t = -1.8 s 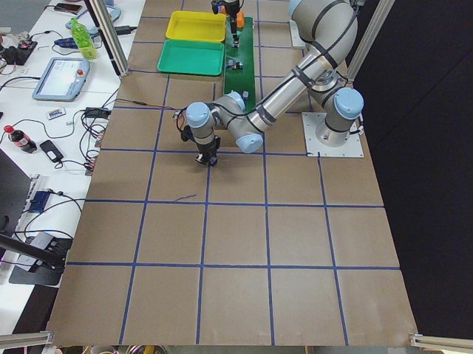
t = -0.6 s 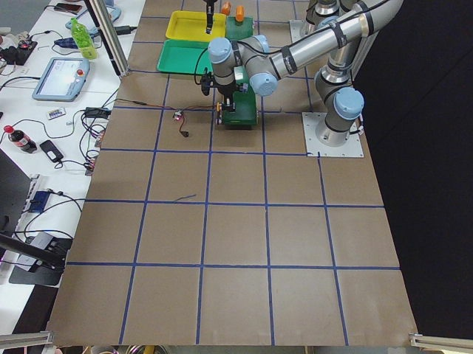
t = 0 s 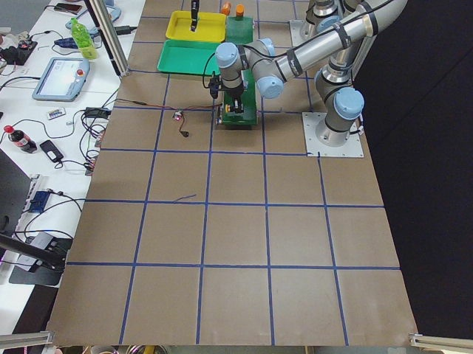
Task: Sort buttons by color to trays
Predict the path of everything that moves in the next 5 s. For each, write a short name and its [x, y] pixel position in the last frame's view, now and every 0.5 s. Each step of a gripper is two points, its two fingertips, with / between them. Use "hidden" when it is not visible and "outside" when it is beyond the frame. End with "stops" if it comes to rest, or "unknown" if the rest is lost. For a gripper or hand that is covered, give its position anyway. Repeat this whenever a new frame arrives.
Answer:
green push button: [194, 28] [189, 43] [186, 57] stops
green push button: hidden hidden [235, 53] [235, 51] [236, 49] [235, 47] [235, 45] hidden hidden [214, 52] [214, 52]
yellow push button: [239, 85] [239, 82] [239, 79] [239, 76] [239, 73] [239, 71] [239, 69] [239, 67] [239, 65] [239, 63] [239, 61]
yellow push button: [234, 108] [235, 107] [236, 106] [236, 103] [236, 99] [236, 97] [236, 95] [236, 91] [236, 89] [236, 86] [236, 83]
robot's left gripper: [240, 112]/[239, 105] [229, 108]/[228, 91] [226, 74]/[226, 57] [235, 59]/[237, 43] [236, 65]/[239, 49] stops
robot's right gripper: [194, 26]/[195, 21] [193, 26]/[195, 17] [199, 23]/[200, 14] [226, 29]/[226, 21] [239, 38]/[239, 29] [238, 46]/[238, 38] [237, 48]/[237, 43] [221, 38]/[221, 35] [195, 32]/[196, 29] [193, 32]/[195, 24] [198, 30]/[200, 21]

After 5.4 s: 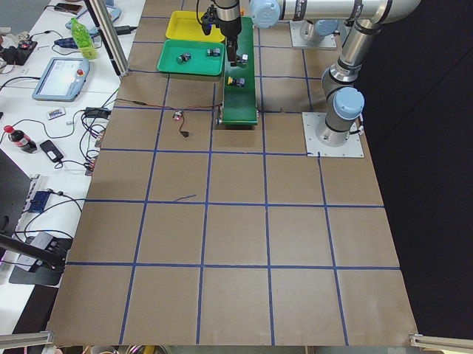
yellow push button: [239, 59] [239, 56] [239, 54] [239, 52] [239, 50] [239, 48] [239, 46] [239, 44] [239, 42] stops
yellow push button: [236, 81] [236, 78] [236, 76] [236, 74] [236, 71] [236, 69] [236, 67] [236, 65] [236, 62] [236, 60] [236, 57]
robot's right gripper: [216, 28]/[217, 20] [234, 37]/[234, 28] [236, 38]/[236, 28] [233, 33]/[233, 23] [233, 30]/[233, 19] [233, 31]/[233, 21] [231, 32]/[232, 22] [232, 34]/[233, 24] [234, 38]/[235, 28] [237, 41]/[238, 34] [237, 40]/[238, 36]

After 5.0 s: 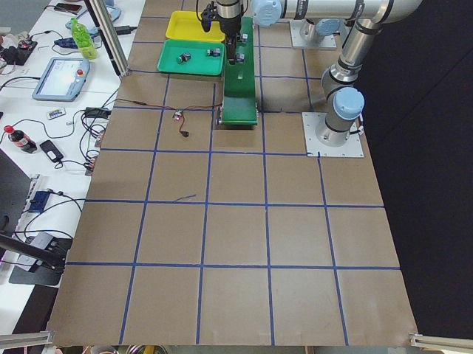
yellow push button: [239, 38] hidden hidden hidden hidden hidden [206, 24] stops
yellow push button: [236, 58] [236, 56] [236, 53] [236, 51] [236, 49] [236, 47] [236, 44] [236, 43] [236, 41] [236, 39] hidden
robot's right gripper: [238, 40]/[238, 37] [224, 29]/[224, 26] [205, 18]/[204, 14] [205, 19]/[204, 13] [214, 19]/[214, 11] [232, 28]/[232, 20] [238, 35]/[238, 26] [239, 39]/[240, 30] [239, 44]/[240, 35] [238, 43]/[239, 37] [227, 36]/[227, 32]

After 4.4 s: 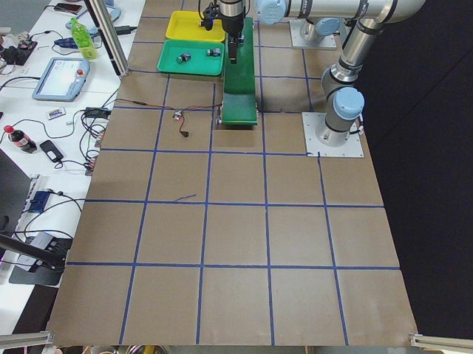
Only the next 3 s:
yellow push button: [236, 39] hidden hidden hidden hidden [206, 35] [206, 35]
robot's right gripper: [239, 43]/[239, 37] [230, 37]/[230, 33] [210, 27]/[210, 23] [206, 23]/[205, 19] [207, 12]/[207, 4] outside outside

